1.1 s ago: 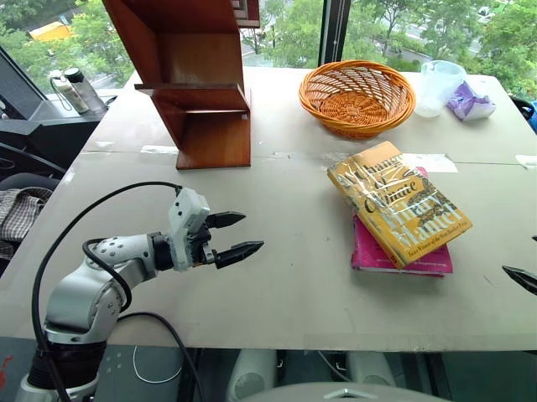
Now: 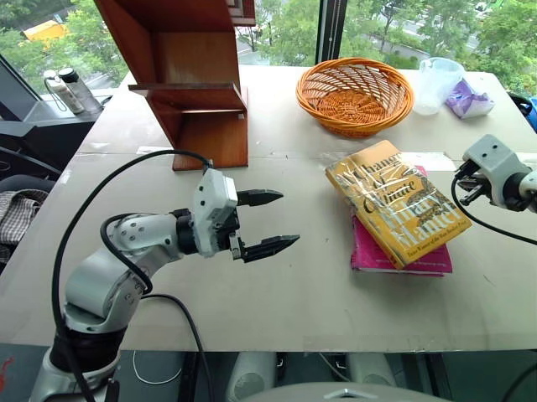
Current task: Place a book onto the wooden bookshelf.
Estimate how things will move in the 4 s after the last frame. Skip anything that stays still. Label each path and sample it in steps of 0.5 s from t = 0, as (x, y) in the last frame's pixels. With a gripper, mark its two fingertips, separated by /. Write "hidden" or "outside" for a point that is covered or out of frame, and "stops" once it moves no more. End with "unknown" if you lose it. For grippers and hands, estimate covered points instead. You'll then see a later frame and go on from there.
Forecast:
yellow paperback book: (398, 202) (379, 202) (356, 202) (344, 203) (345, 203) (345, 202) (333, 119) (282, 60) (197, 48)
pink paperback book: (397, 219) (380, 218) (359, 218) (347, 219) stops
left gripper: (284, 195)/(300, 237) (274, 203)/(291, 235) (262, 210)/(280, 229) (274, 206)/(276, 211) (307, 177)/(299, 195) (312, 183)/(307, 193) (298, 85)/(291, 95) (267, 25)/(260, 39) (216, 29)/(214, 49)
right gripper: (432, 186)/(438, 213) (437, 189)/(432, 222) (448, 189)/(433, 227) (459, 199)/(439, 242) (453, 206)/(433, 254) (447, 207)/(426, 256) (455, 173)/(432, 217) (458, 138)/(433, 178) (452, 115)/(425, 155)

